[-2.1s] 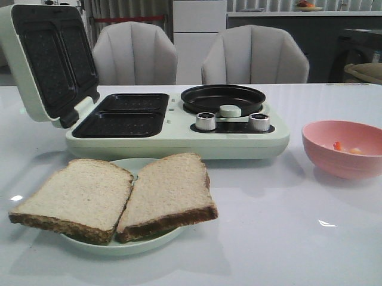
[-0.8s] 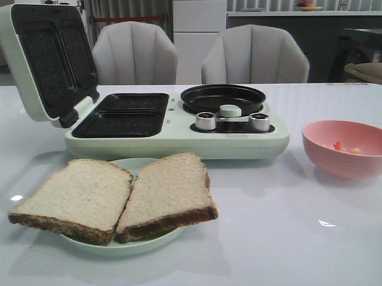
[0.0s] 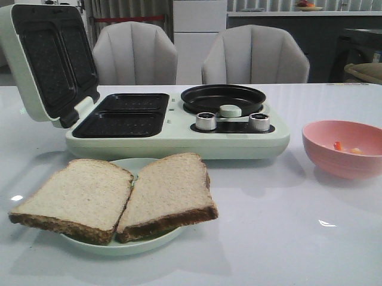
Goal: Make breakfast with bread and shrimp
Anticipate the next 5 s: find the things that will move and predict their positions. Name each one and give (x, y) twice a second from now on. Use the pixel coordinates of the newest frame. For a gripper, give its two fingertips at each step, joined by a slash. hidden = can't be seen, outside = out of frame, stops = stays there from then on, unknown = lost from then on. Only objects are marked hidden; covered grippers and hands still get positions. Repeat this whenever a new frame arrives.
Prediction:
robot's left gripper: outside outside outside outside outside (6, 208)/outside (13, 210)/outside (24, 211)/(5, 256) (39, 215)/(19, 259) (36, 214)/(25, 240) (30, 209)/(23, 225)

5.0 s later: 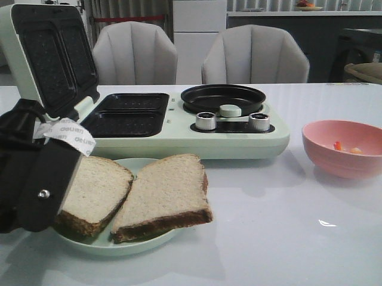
bread slice: (74, 193) (72, 167) (96, 85) (118, 25) (130, 35) (135, 70) (136, 87) (136, 94) (132, 97) stops
robot's left gripper: (30, 208)/(23, 224) (29, 163)/(24, 179) (37, 62)/(37, 78) outside (108, 20)/(110, 30) (116, 62)/(117, 70) (121, 86)/(122, 93) (118, 100)/(119, 108) (118, 87)/(120, 109) (116, 63)/(121, 91) outside

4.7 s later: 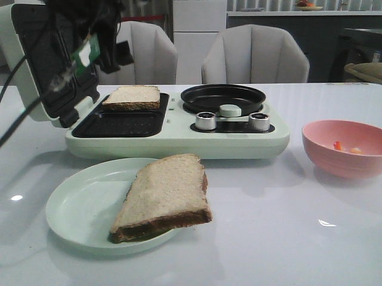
robot's left gripper: (113, 23)/(124, 52) outside outside stops
robot's right gripper: outside outside outside outside outside outside outside outside (262, 123)/(302, 140) (197, 149)/(231, 166) (171, 163)/(201, 181)

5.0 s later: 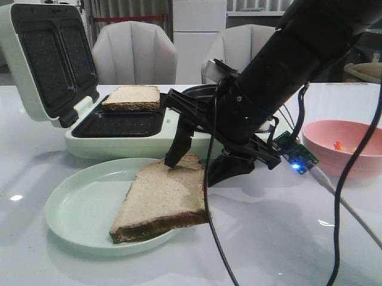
bread slice: (163, 198) (160, 151) (150, 108) (120, 92) (112, 102) (114, 105) (118, 106) (121, 111) stops
robot's right gripper: (171, 163)/(201, 181) (174, 139)/(190, 149) (156, 51)/(172, 63) (123, 59)/(136, 68) (121, 74)/(134, 81) (134, 69)/(146, 76) (134, 77)/(146, 85) (130, 84)/(154, 98) (152, 54)/(181, 58) outside outside

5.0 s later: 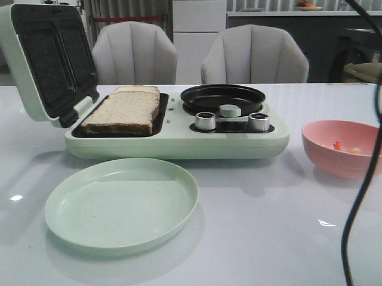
robot's left gripper: outside outside outside outside outside outside outside outside outside outside/(0, 2) (21, 38)/(33, 15)

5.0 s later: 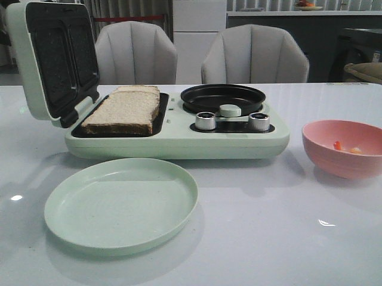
mint green sandwich maker lid: (55, 62) (91, 81) (119, 96) stops
robot's left gripper: (20, 38)/(32, 16) (96, 40)/(111, 21) (137, 64)/(158, 59) outside outside stops

